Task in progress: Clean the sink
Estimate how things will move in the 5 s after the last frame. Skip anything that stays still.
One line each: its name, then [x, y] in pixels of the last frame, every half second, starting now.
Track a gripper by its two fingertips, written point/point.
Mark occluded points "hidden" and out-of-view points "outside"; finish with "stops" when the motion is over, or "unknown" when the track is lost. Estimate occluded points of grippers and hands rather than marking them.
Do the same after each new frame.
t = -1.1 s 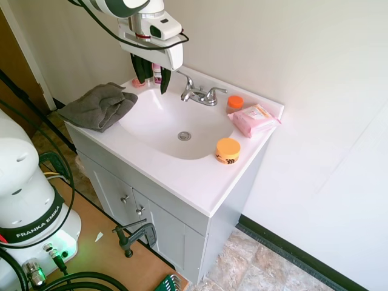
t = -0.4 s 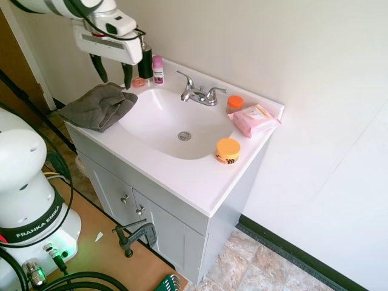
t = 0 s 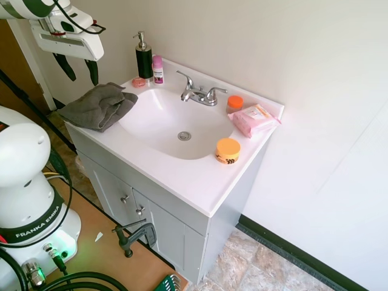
gray towel: [99, 107] [99, 107] [99, 109] [99, 110] [99, 110] [114, 113] [124, 113] [135, 122] [151, 132] [170, 143] [186, 146]
gripper: [96, 82]/[76, 77] [105, 93]/[87, 89] [113, 105]/[96, 101] [110, 106]/[95, 101] [105, 105]/[97, 103] [117, 106]/[114, 104] [129, 106]/[127, 103] [136, 122]/[134, 120] [152, 136]/[149, 135] [176, 148]/[172, 147] [191, 149]/[187, 149]

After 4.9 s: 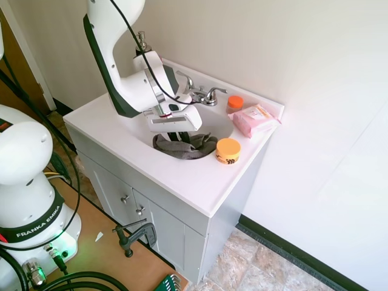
gray towel: [184, 147] [197, 144] [196, 141] [185, 136] [173, 132] [162, 127] [152, 122] [142, 116] [116, 109] [90, 105] [98, 107]
gripper: [188, 149]/[184, 149] [202, 146]/[198, 146] [197, 141]/[194, 141] [179, 135]/[176, 134] [170, 130]/[168, 128] [164, 126]/[162, 124] [154, 118]/[152, 115] [145, 112]/[143, 110] [118, 100]/[116, 97] [90, 102]/[86, 100] [102, 104]/[97, 103]

